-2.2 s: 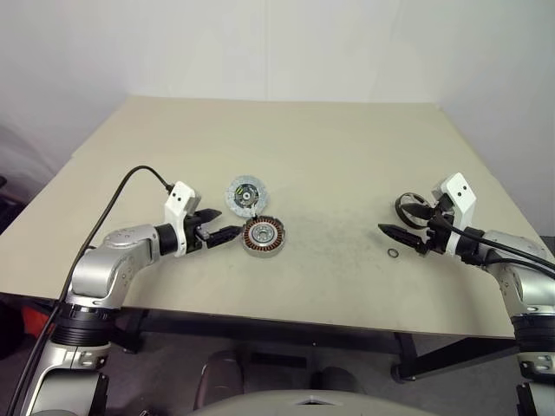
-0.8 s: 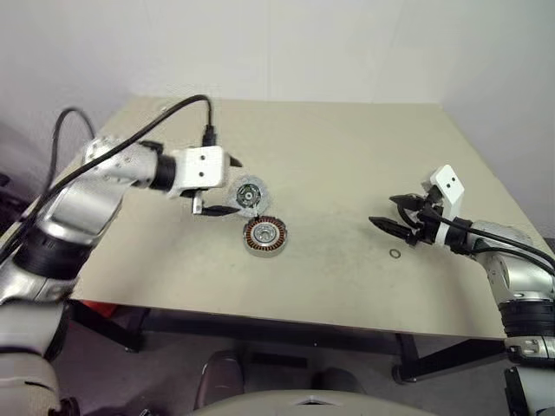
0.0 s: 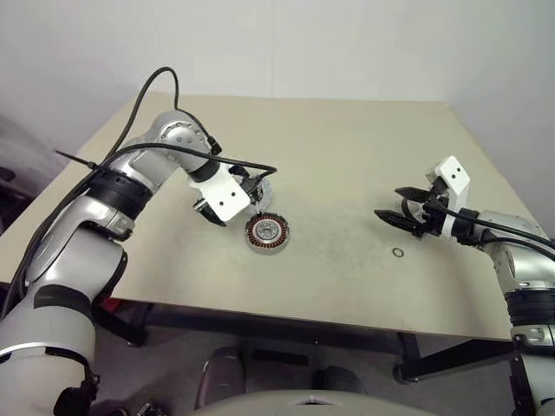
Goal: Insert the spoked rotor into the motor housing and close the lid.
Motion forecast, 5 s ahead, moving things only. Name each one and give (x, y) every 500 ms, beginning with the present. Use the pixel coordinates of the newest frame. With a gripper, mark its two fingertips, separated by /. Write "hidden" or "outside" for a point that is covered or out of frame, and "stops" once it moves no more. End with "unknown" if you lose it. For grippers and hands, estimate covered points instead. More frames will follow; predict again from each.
motor housing with copper coils: (267, 233) (267, 233) (267, 233) (268, 233) (271, 233) (274, 233) (274, 233) (274, 233) (273, 233) (270, 230) (309, 215)
round lid with circuit board: (251, 193) (251, 193) (251, 192) (253, 192) (256, 192) (258, 192) (258, 192) (258, 192) (257, 192) (255, 190) (287, 173)
left gripper: (225, 226)/(259, 198) (219, 220)/(257, 196) (222, 238)/(262, 212) (226, 244)/(266, 218) (236, 244)/(275, 218) (247, 245)/(284, 217) (248, 246)/(285, 219) (245, 249)/(285, 221) (249, 249)/(284, 223) (252, 246)/(282, 221) (291, 233)/(319, 204)
right gripper: (374, 211)/(394, 190) (375, 200)/(395, 178) (373, 196)/(394, 175) (371, 193)/(394, 172) (371, 193)/(393, 172) (371, 194)/(393, 174) (370, 194)/(393, 174) (370, 192)/(394, 173) (371, 190)/(395, 171) (373, 188)/(398, 169) (373, 185)/(398, 166)

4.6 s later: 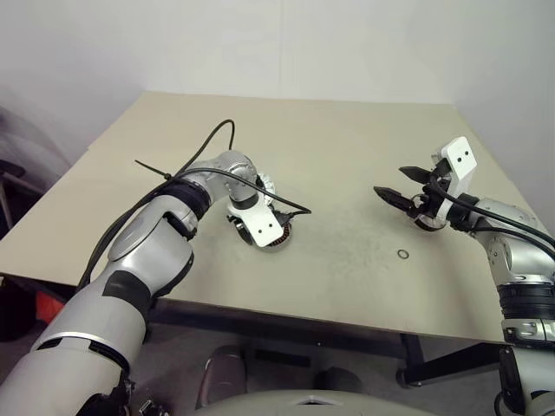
motor housing with copper coils: (270, 230) (318, 211) (323, 214) (329, 218) (332, 222) (331, 224) (330, 225) (323, 224) stops
round lid with circuit board: (255, 190) (295, 169) (299, 174) (303, 179) (308, 183) (309, 185) (308, 186) (300, 185) stops
left gripper: (252, 245)/(282, 220) (301, 230)/(329, 200) (307, 233)/(335, 204) (312, 236)/(342, 208) (310, 239)/(347, 211) (316, 230)/(343, 198) (302, 209)/(302, 175) (284, 229)/(268, 204) (277, 243)/(259, 223) (276, 237)/(257, 218) (273, 232)/(253, 213)
right gripper: (373, 187)/(398, 168) (373, 185)/(398, 166) (375, 187)/(401, 168) (376, 189)/(403, 171) (376, 189)/(403, 171) (376, 190)/(404, 173) (373, 211)/(400, 196) (376, 231)/(402, 216) (384, 247)/(410, 233) (385, 254)/(411, 240) (386, 255)/(407, 244)

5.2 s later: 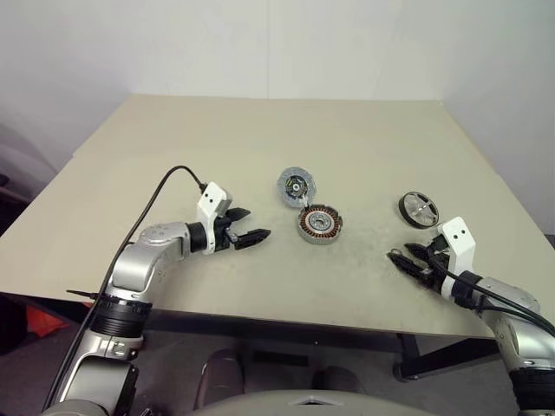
small metal washer: (395, 252) (397, 250) (368, 223) (339, 214) (317, 215) (307, 220) (309, 220) stops
left gripper: (271, 231)/(251, 211) (269, 224)/(248, 205) (268, 221)/(247, 202) (266, 219)/(245, 201) (264, 219)/(243, 201) (262, 220)/(242, 202) stops
right gripper: (387, 254)/(404, 244) (393, 251)/(400, 247) (364, 224)/(371, 219) (335, 215)/(341, 210) (313, 216)/(319, 211) (303, 221)/(310, 215) (305, 220)/(312, 215) (307, 220)/(314, 214) (305, 220)/(314, 211) (303, 208)/(310, 204) (306, 212)/(312, 208)

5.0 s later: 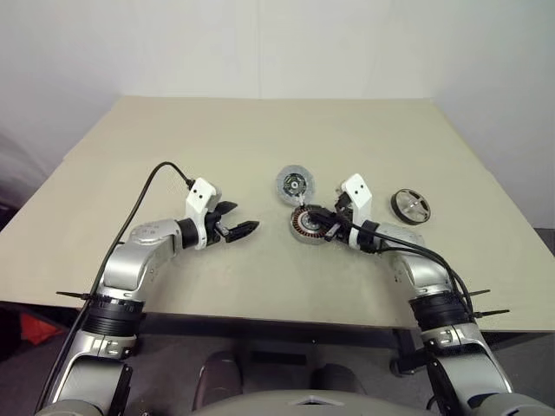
spoked rotor: (411, 207) (411, 207) (411, 207) (409, 206) (406, 206) (405, 206) (405, 206) (407, 206) (405, 206) (404, 205) (378, 192)
right gripper: (306, 212)/(312, 208) (310, 206)/(316, 203) (382, 179)/(388, 176) (405, 197)/(408, 191) (404, 208)/(403, 200) (407, 208)/(405, 199) (404, 208)/(403, 201) (402, 209)/(400, 202) (402, 207)/(401, 200) (402, 205)/(401, 199) (377, 189)/(381, 184)

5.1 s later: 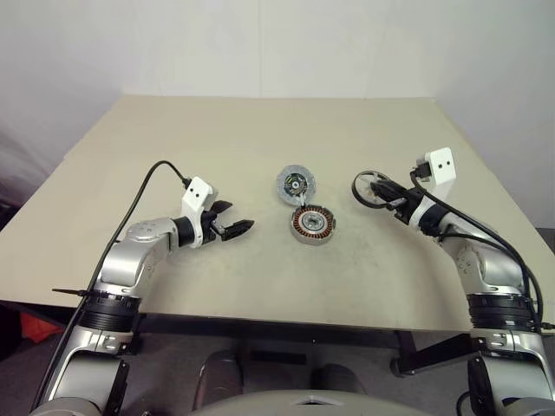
spoked rotor: (372, 189) (328, 205) (318, 211) (314, 216) (313, 219) stops
right gripper: (370, 185)/(376, 180) (325, 202)/(331, 196) (316, 207)/(322, 201) (311, 212)/(318, 206) (309, 214)/(316, 208) (306, 211)/(318, 202) (306, 206)/(321, 195) (311, 208)/(321, 200) (319, 216)/(321, 208) (330, 219)/(323, 202) (329, 246)/(321, 218)

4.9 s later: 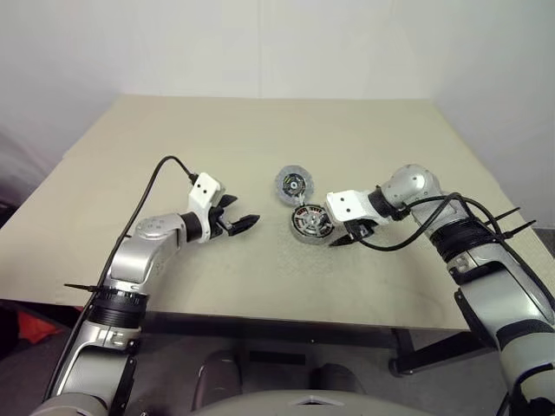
motor housing with copper coils: (311, 224) (311, 224) (311, 224) (310, 223) (308, 222) (311, 218) (315, 217) (306, 223) (299, 218) (292, 222) (300, 222)
round lid with circuit board: (294, 185) (294, 185) (294, 185) (297, 182) (299, 178) (312, 183) (336, 197) (343, 215) (341, 207) (338, 209) (346, 211)
spoked rotor: (311, 221) (311, 221) (312, 221) (311, 220) (309, 218) (313, 216) (319, 214) (311, 220) (300, 212) (292, 218) (301, 218)
left gripper: (260, 216)/(238, 198) (259, 217)/(237, 199) (258, 218)/(236, 200) (258, 217)/(235, 200) (257, 217)/(234, 200) (259, 220)/(236, 203) (262, 226)/(238, 211) (258, 231)/(233, 217) (253, 235)/(228, 220) (251, 232)/(226, 218) (254, 224)/(229, 208)
right gripper: (329, 245)/(321, 218) (330, 248)/(321, 218) (337, 249)/(326, 217) (335, 246)/(324, 214) (331, 240)/(321, 212) (324, 235)/(320, 207) (315, 231)/(320, 204) (298, 229)/(308, 210) (283, 217)/(295, 205) (274, 205)/(284, 198) (315, 153)/(323, 147)

